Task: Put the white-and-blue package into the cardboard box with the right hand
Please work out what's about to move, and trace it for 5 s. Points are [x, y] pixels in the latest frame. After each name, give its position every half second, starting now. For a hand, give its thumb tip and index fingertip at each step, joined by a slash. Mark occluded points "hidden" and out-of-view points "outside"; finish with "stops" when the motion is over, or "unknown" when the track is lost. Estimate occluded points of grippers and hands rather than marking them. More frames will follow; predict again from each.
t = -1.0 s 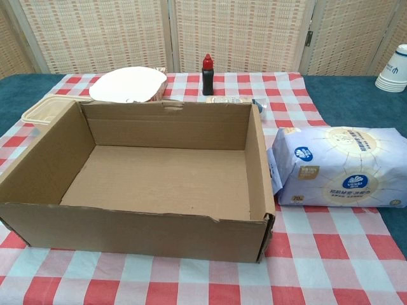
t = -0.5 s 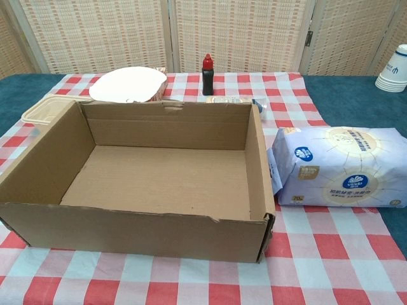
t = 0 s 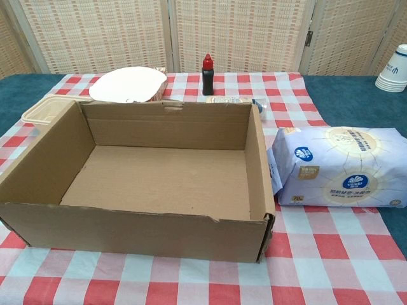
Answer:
white-and-blue tissue package: [347, 167] [347, 167] [347, 167] [347, 168] [352, 165] [355, 117] [268, 80] [155, 120] [144, 166] [142, 175] [142, 175]
right robot hand: outside [383, 170]/[343, 95] [355, 181]/[316, 111] [344, 192]/[307, 127] [348, 185]/[320, 127] [360, 139]/[325, 67] [275, 106]/[229, 19] [159, 136]/[109, 52] [153, 155]/[106, 78] [250, 93]/[217, 17] outside

